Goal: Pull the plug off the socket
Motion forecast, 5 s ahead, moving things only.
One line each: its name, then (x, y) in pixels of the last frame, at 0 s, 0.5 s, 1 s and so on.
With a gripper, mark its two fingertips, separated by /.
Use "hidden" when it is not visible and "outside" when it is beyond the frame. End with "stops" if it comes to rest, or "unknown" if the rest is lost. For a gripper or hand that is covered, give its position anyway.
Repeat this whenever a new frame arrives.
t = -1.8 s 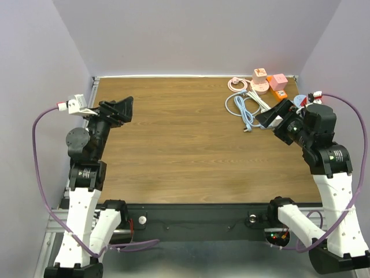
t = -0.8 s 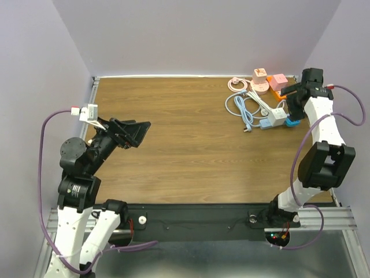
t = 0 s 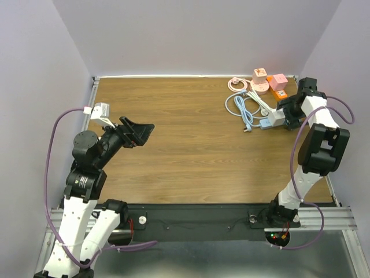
light blue power strip: (278, 122) (278, 122) (277, 122) (252, 121) (198, 129) (183, 138) (193, 141) stops
white cube plug: (277, 117) (276, 117) (278, 119) (254, 122) (203, 131) (186, 138) (192, 138) stops
blue square plug: hidden (293, 120) hidden (246, 111) (209, 118) hidden hidden hidden (207, 134) stops
robot's left gripper: (138, 124)/(154, 123) (141, 121)/(156, 120) (141, 120)/(157, 118) (141, 120)/(156, 118) (131, 123)/(148, 120) (122, 124)/(141, 120) (133, 125)/(150, 122) (158, 118)/(158, 118) (190, 128)/(190, 128) (194, 135)/(194, 135) (191, 136)/(191, 136)
robot's right gripper: (279, 110)/(286, 127) (276, 110)/(282, 127) (273, 114)/(279, 126) (257, 111)/(264, 122) (192, 131)/(203, 137) (181, 136)/(191, 143) (184, 131)/(198, 144) (192, 114)/(206, 128) (218, 136)/(232, 149) (208, 127)/(218, 140) (202, 128)/(212, 139)

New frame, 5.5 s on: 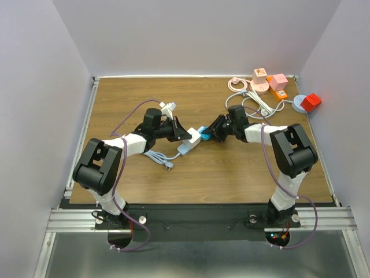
blue square plug: (206, 134) (206, 132) (219, 123) (238, 120) (261, 147) (269, 152) (278, 157) (281, 159) hidden hidden (281, 159)
robot's left gripper: (190, 136)/(190, 136) (190, 136)/(190, 136) (189, 136)/(189, 136) (187, 128)/(187, 128) (187, 117)/(187, 117) (185, 119)/(185, 119) (182, 124)/(182, 124) (178, 132)/(178, 132) (178, 144)/(178, 144) (182, 147)/(182, 147) (184, 144)/(184, 144)
robot's right gripper: (202, 132)/(205, 136) (201, 131)/(203, 133) (198, 112)/(198, 114) (239, 115)/(241, 118) (264, 146)/(267, 148) (282, 161)/(285, 163) (271, 149)/(288, 160) (223, 127)/(241, 134) (191, 130)/(208, 125) (186, 138)/(201, 128) (185, 140)/(196, 133)

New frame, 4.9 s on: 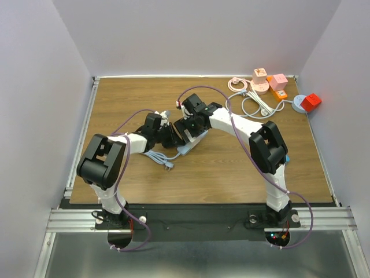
light blue power strip: (193, 141) (194, 142) (196, 142) (196, 142) (196, 142) (196, 142) (196, 142) (196, 142) (195, 142) (193, 139) (166, 126)
white cube plug: (191, 137) (194, 138) (193, 115) (265, 139) (289, 159) (296, 165) (300, 162) (305, 159) stops
robot's left gripper: (184, 144)/(184, 144) (185, 144)/(185, 144) (189, 144)/(189, 144) (186, 145)/(186, 145) (187, 139)/(187, 139) (185, 138)/(185, 138) (176, 126)/(187, 125) (188, 134)/(201, 142) (190, 132)/(202, 142) (190, 140)/(200, 150) (160, 116)/(169, 118)
robot's right gripper: (184, 141)/(198, 132) (188, 140)/(198, 134) (186, 112)/(199, 109) (261, 134)/(274, 139) (287, 154)/(299, 162) (293, 160)/(303, 169) (288, 141)/(303, 157) (283, 136)/(298, 152) (279, 135)/(294, 150) (279, 135)/(294, 150) (276, 135)/(291, 150)

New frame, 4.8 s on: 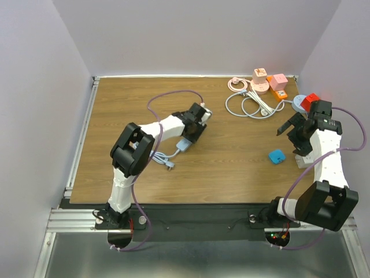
light blue power strip: (191, 137) (128, 109) (108, 109) (104, 110) stops
round blue socket: (301, 104) (301, 104) (301, 104) (301, 104) hidden hidden hidden (294, 103) (283, 98) (263, 90) (217, 99)
red cube plug: (311, 103) (311, 103) (311, 103) hidden hidden hidden hidden (302, 104) (290, 104) (273, 95) (226, 105)
robot's left gripper: (185, 134)/(193, 139) (115, 105)/(124, 103) (97, 112)/(106, 109) (96, 104)/(110, 98) (155, 95)/(171, 93) (160, 128)/(175, 126) (161, 129)/(176, 127) (161, 130)/(176, 128) (161, 130)/(177, 128) (153, 125)/(170, 123) (129, 111)/(149, 107)
robot's right gripper: (278, 135)/(293, 150) (272, 133)/(287, 148) (267, 131)/(281, 145) (269, 123)/(283, 137) (279, 96)/(291, 111) (274, 99)/(283, 112) (274, 105)/(279, 112) (280, 103)/(280, 103) (281, 87)/(282, 87) (261, 81)/(261, 82) (229, 97)/(229, 97)

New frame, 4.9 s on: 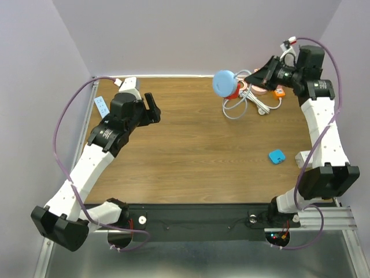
round blue socket: (225, 83) (194, 135) (146, 140) (170, 134) (207, 136) (213, 137) (204, 135) (196, 131) (193, 132) (193, 133) (193, 129)
red cube plug: (232, 90) (207, 136) (156, 139) (182, 137) (220, 139) (220, 137) (204, 125) (190, 123) hidden hidden hidden
robot's left gripper: (142, 112)/(159, 110) (105, 102)/(127, 95) (86, 105)/(109, 95) (91, 106)/(114, 97) (116, 112)/(137, 106) (124, 116)/(144, 112) (121, 117)/(142, 112) (119, 119)/(140, 114) (118, 119)/(139, 114) (114, 122)/(135, 117) (110, 125)/(132, 119)
robot's right gripper: (244, 80)/(244, 80) (198, 129)/(198, 129) (150, 133)/(150, 133) (174, 132)/(174, 132) (207, 126)/(207, 126) (216, 137)/(216, 137) (189, 148)/(189, 148) (176, 163)/(192, 163) (171, 136)/(192, 135) (182, 133)/(201, 129) (185, 132)/(202, 128)

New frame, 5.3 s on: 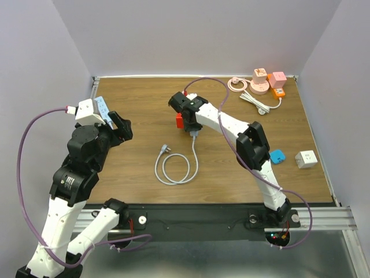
round blue socket: (194, 125) (208, 138) (199, 147) (200, 149) (202, 149) (202, 149) (202, 149) (202, 149) (203, 149) (205, 148) (208, 147)
red cube plug: (183, 120) (203, 127) (200, 134) (204, 138) (209, 142) (209, 142) (210, 142) (211, 142) (211, 142) (213, 141) (215, 141)
robot's left gripper: (110, 125)/(131, 119) (111, 124)/(132, 118) (116, 124)/(136, 119) (119, 126)/(139, 121) (164, 136)/(164, 136) (191, 144)/(191, 144) (198, 147)/(198, 147) (198, 150)/(198, 150) (199, 148)/(199, 148) (201, 146)/(201, 146) (203, 145)/(203, 145)
robot's right gripper: (192, 129)/(198, 128) (202, 140)/(208, 143) (196, 149)/(199, 153) (198, 156)/(207, 165) (211, 147)/(225, 154) (210, 138)/(229, 141) (205, 140)/(224, 139) (202, 142)/(221, 140) (203, 143)/(216, 141) (205, 143)/(218, 141) (207, 142)/(220, 141)

